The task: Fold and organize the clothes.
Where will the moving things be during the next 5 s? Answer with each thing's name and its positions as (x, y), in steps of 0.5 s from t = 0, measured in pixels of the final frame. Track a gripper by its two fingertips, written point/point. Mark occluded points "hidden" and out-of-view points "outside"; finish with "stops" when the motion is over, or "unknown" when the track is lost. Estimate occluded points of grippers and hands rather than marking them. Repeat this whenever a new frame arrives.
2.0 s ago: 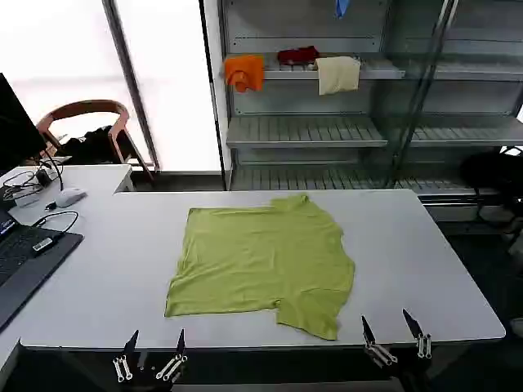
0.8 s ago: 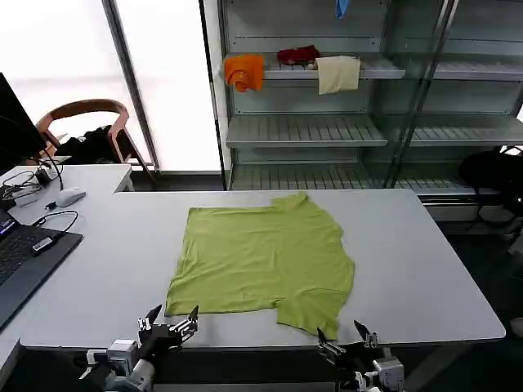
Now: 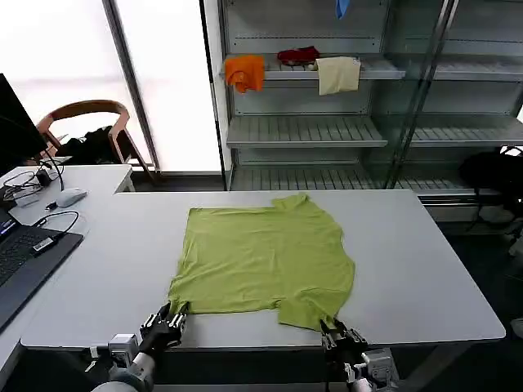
green T-shirt: (266, 260) (266, 258) (266, 254) (266, 242) (265, 238) stops
robot's left gripper: (182, 307)/(182, 307) (181, 304)/(181, 304) (178, 275)/(178, 275) (181, 250)/(181, 250) (179, 242)/(179, 242) (180, 243)/(181, 243) (168, 241)/(195, 240) (158, 241)/(186, 241) (164, 251)/(192, 251) (167, 254)/(196, 254) (172, 261)/(193, 259)
robot's right gripper: (325, 317)/(325, 317) (324, 303)/(324, 303) (331, 277)/(331, 277) (333, 252)/(333, 252) (327, 232)/(327, 232) (328, 236)/(328, 236) (318, 240)/(343, 230) (326, 239)/(352, 231) (336, 248)/(363, 241) (331, 254)/(357, 247) (328, 259)/(350, 253)

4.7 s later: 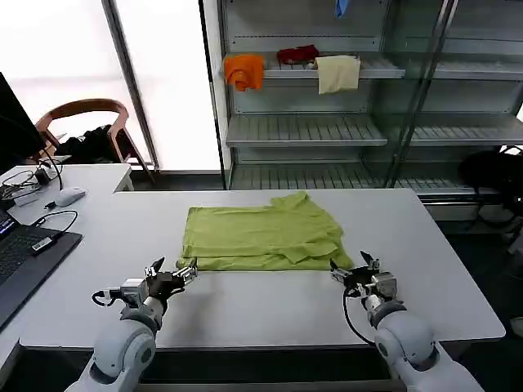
green T-shirt: (265, 236) (265, 236) (265, 236) (264, 237) (259, 240) (256, 242) (256, 242) (259, 244) (257, 256) (252, 273) (251, 288)
robot's left gripper: (168, 256)/(195, 255) (178, 261)/(192, 261) (188, 265)/(188, 265) (186, 262)/(186, 262) (179, 268)/(179, 268) (180, 270)/(180, 270) (181, 268)/(181, 268) (178, 267)/(178, 267) (170, 286)/(170, 286) (130, 315)/(165, 312) (111, 315)/(150, 310)
robot's right gripper: (327, 258)/(353, 250) (335, 258)/(342, 256) (338, 259)/(338, 259) (342, 254)/(342, 254) (340, 259)/(341, 259) (326, 258)/(348, 251) (337, 262)/(337, 262) (342, 265)/(342, 265) (340, 277)/(340, 277) (327, 316)/(354, 301) (342, 309)/(373, 298)

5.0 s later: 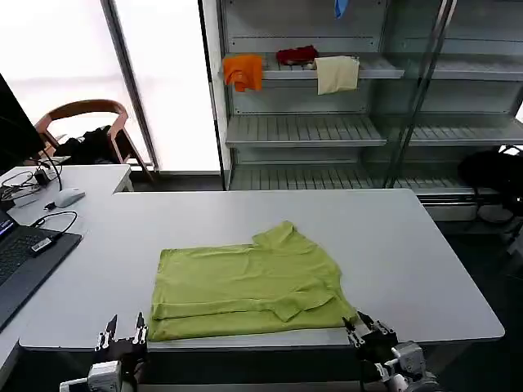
robot's left gripper: (111, 315)/(150, 310) (124, 271)/(162, 269) (151, 240)/(181, 242) (154, 236)/(181, 238) (149, 241)/(174, 242) (163, 247)/(167, 247) (170, 254)/(170, 254) (175, 246)/(175, 246) (169, 236)/(169, 236) (168, 253)/(168, 253) (161, 267)/(161, 267)
robot's right gripper: (342, 309)/(373, 298) (338, 249)/(368, 241) (292, 216)/(317, 209) (275, 216)/(297, 208) (272, 223)/(293, 214) (275, 228)/(290, 221) (283, 231)/(283, 231) (283, 228)/(283, 228) (280, 225)/(280, 225) (297, 235)/(297, 235) (300, 251)/(300, 251)

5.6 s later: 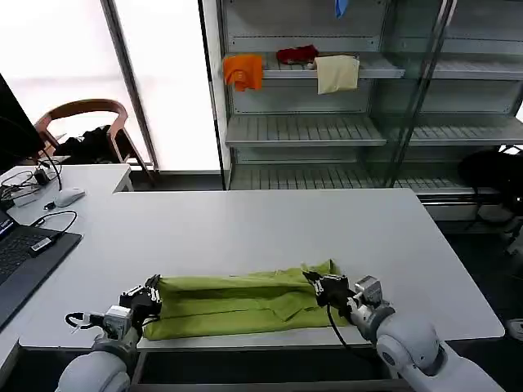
green T-shirt: (249, 302) (250, 303) (251, 304) (251, 304) (251, 304) (251, 304) (251, 304) (253, 303) (248, 302) (213, 298) (171, 295)
robot's left gripper: (160, 275)/(160, 275) (162, 285)/(163, 285) (147, 282)/(176, 289) (136, 279)/(168, 288) (132, 282)/(166, 286) (139, 295)/(171, 290) (153, 299)/(161, 297) (166, 303)/(166, 303) (157, 293)/(157, 293) (129, 279)/(129, 279) (65, 266)/(65, 266)
robot's right gripper: (303, 271)/(303, 271) (306, 279)/(306, 279) (307, 281)/(333, 273) (335, 263)/(365, 259) (352, 263)/(383, 260) (382, 261)/(416, 260) (394, 258)/(428, 257) (397, 255)/(431, 255) (403, 250)/(437, 251) (400, 248)/(434, 248) (396, 247)/(429, 247)

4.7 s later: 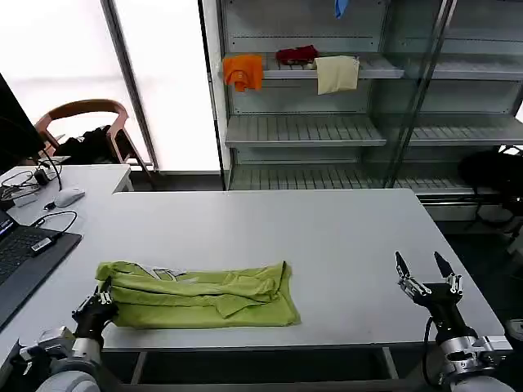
green T-shirt: (199, 296) (152, 295) (187, 294) (192, 295) (196, 296) (200, 295) (203, 294) stops
robot's left gripper: (108, 277)/(108, 277) (68, 257)/(68, 257) (156, 257)/(156, 257) (207, 268)/(207, 268) (226, 277)/(227, 277) (231, 275)/(232, 275) (224, 271)/(253, 275) (219, 260)/(249, 264) (190, 247)/(222, 250) (160, 279)/(190, 278) (154, 292)/(182, 288)
robot's right gripper: (399, 248)/(432, 247) (394, 247)/(427, 246) (390, 249)/(423, 248) (388, 249)/(421, 248) (386, 249)/(419, 248) (384, 250)/(417, 249) (384, 249)/(417, 248) (381, 250)/(413, 249) (382, 249)/(414, 247) stops

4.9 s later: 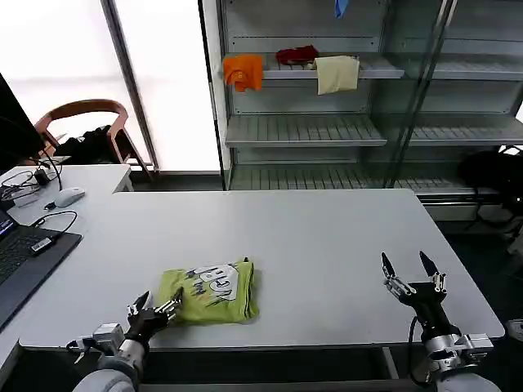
green T-shirt: (204, 294) (206, 294) (205, 293) (167, 286) (111, 264) (135, 269) (167, 272) (210, 274) (239, 278) (246, 280) (246, 280)
robot's left gripper: (153, 290)/(181, 286) (175, 292)/(175, 292) (176, 291)/(176, 291) (140, 274)/(140, 274) (77, 226)/(77, 226) (156, 256)/(156, 256) (199, 263)/(200, 264) (236, 253)/(264, 265) (256, 225)/(288, 236) (202, 230)/(236, 239) (182, 247)/(217, 255)
robot's right gripper: (385, 248)/(417, 247) (385, 249)/(417, 247) (383, 247)/(416, 245) (379, 244)/(412, 242) (382, 244)/(415, 242) (379, 244)/(412, 242) (371, 242)/(404, 240) (361, 240)/(393, 237) (338, 240)/(369, 236) (294, 262)/(320, 259) (281, 275)/(302, 274)

